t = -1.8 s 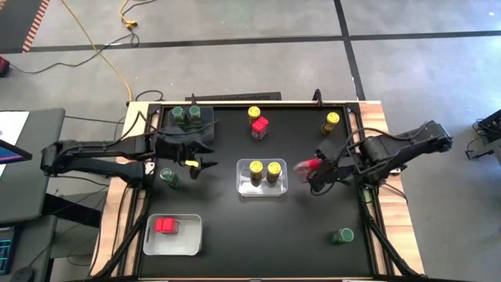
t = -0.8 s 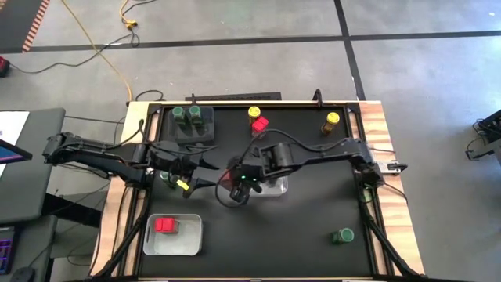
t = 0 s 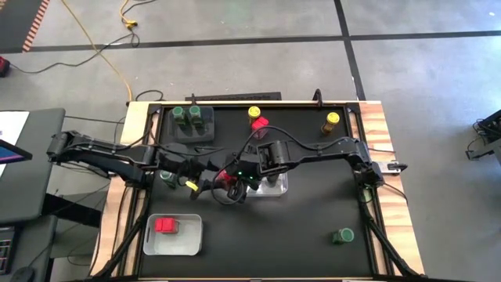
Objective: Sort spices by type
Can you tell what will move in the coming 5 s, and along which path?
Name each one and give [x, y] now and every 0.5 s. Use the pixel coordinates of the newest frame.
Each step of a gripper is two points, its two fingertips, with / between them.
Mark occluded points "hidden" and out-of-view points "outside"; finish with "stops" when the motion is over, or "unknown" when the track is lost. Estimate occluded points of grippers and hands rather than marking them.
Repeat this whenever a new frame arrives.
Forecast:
red-capped spice jar: [224, 180] [225, 181] [228, 174] [231, 166] [234, 159] [242, 157] stops
robot's left gripper: [227, 173]/[225, 187] [227, 177]/[225, 187] [228, 175]/[226, 185] [231, 166]/[230, 177] [233, 157]/[232, 167] [241, 156]/[240, 166] stops
robot's right gripper: [228, 183]/[234, 171] [229, 183]/[233, 171] [232, 182]/[239, 163] [277, 176]/[287, 155] [292, 192]/[302, 176] [277, 166]/[281, 152] [257, 163]/[261, 144] [245, 163]/[248, 143] [242, 162]/[244, 147] stops

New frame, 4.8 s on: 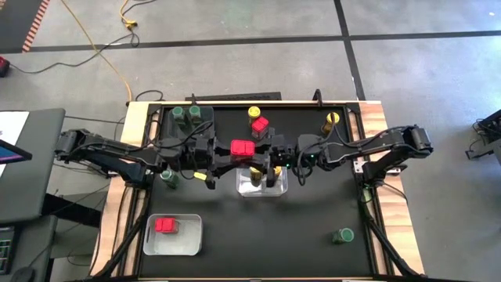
red-capped spice jar: [243, 154] [242, 154] [242, 152] [257, 151] [261, 166] stops
robot's left gripper: [241, 152]/[241, 163] [241, 150]/[241, 163] [241, 148]/[241, 161] [241, 150]/[242, 165] [242, 150]/[243, 168] [246, 144]/[247, 164] [260, 152]/[259, 172] [259, 155]/[259, 174] [261, 160]/[261, 172] stops
robot's right gripper: [241, 158]/[242, 148] [241, 159]/[242, 148] [241, 158]/[243, 147] [256, 154]/[258, 144] [267, 171]/[268, 161] [261, 172]/[262, 162] stops

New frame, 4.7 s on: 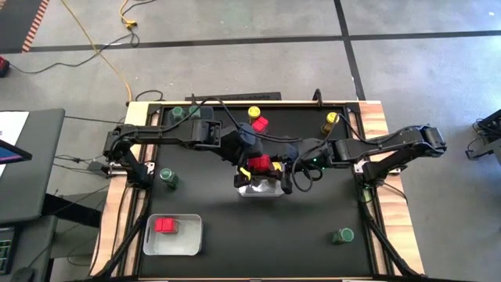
red-capped spice jar: [259, 168] [259, 167] [254, 165] [242, 161] [220, 184] [199, 206] [180, 225] [174, 232] [167, 238] [163, 241] [163, 240]
robot's left gripper: [261, 162]/[261, 174] [261, 161]/[262, 172] [261, 160]/[261, 171] [241, 158]/[242, 169] [203, 181]/[203, 193] [186, 208]/[185, 220] [179, 225]/[179, 237] [175, 238]/[174, 251] [170, 238]/[169, 251] [163, 239]/[163, 251] [162, 236]/[161, 248]
robot's right gripper: [261, 174]/[262, 161] [265, 168]/[267, 156] [272, 173]/[275, 152] [299, 175]/[306, 160] [286, 184]/[293, 170] [273, 192]/[282, 181] [272, 196]/[280, 185] stops

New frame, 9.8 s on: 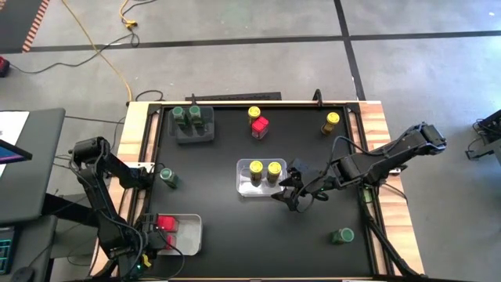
robot's left gripper: [162, 237]/[161, 250] [162, 237]/[161, 250] [162, 237]/[160, 250] [162, 235]/[159, 253] [160, 239]/[157, 257] [153, 233]/[152, 251] [163, 222]/[158, 242] [204, 190]/[203, 209] [239, 165]/[244, 181] [260, 164]/[265, 180] [261, 169]/[266, 185]
robot's right gripper: [271, 197]/[279, 185] [271, 197]/[279, 185] [271, 197]/[279, 185] [271, 197]/[279, 185] [271, 197]/[279, 185] [271, 197]/[279, 185] [271, 197]/[279, 185] [271, 197]/[279, 185] [270, 193]/[278, 182] [292, 193]/[302, 179] [301, 190]/[311, 176]

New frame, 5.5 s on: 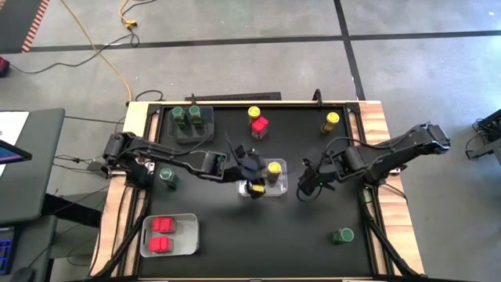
robot's left gripper: [265, 160]/[271, 175] [252, 112]/[261, 122] [248, 91]/[258, 99] [252, 100]/[261, 108] [252, 100]/[262, 107] [251, 99]/[263, 108] [253, 101]/[264, 109] [249, 101]/[261, 110] [250, 103]/[262, 112] [248, 105]/[260, 113] [250, 109]/[262, 116]
robot's right gripper: [299, 180]/[311, 167] [297, 169]/[311, 159] [297, 160]/[313, 152] stops

